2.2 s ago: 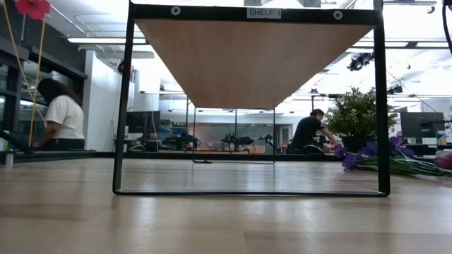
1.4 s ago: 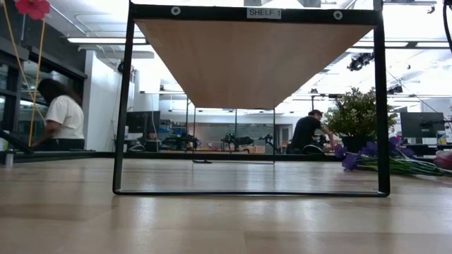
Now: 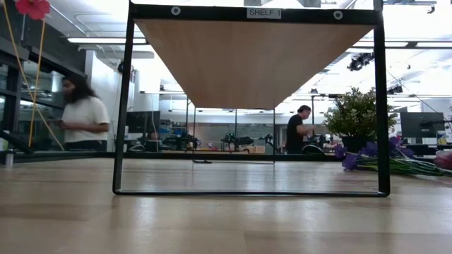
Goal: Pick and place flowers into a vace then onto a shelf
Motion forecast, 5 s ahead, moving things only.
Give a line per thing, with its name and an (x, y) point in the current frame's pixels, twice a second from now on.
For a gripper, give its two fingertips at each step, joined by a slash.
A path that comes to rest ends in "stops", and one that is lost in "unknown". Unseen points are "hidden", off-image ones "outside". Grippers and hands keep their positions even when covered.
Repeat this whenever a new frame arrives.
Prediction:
blue flower: hidden hidden hidden (350, 4) (367, 5) (379, 4) stops

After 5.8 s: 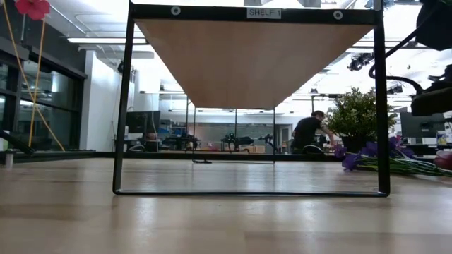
dark pink flower: (445, 161) (445, 161) (442, 160) (437, 159) (436, 159) (432, 132) (420, 74) (395, 18) (378, 11) hidden hidden
robot's right gripper: outside outside outside outside outside outside outside (376, 32)/(376, 32) outside outside outside

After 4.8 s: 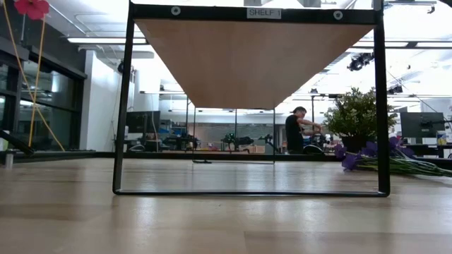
robot's left gripper: (82, 8)/outside (83, 8)/outside (82, 8)/outside (82, 8)/outside (83, 8)/outside (82, 8)/outside (82, 8)/outside (82, 8)/outside (85, 5)/outside (87, 1)/outside (92, 1)/outside

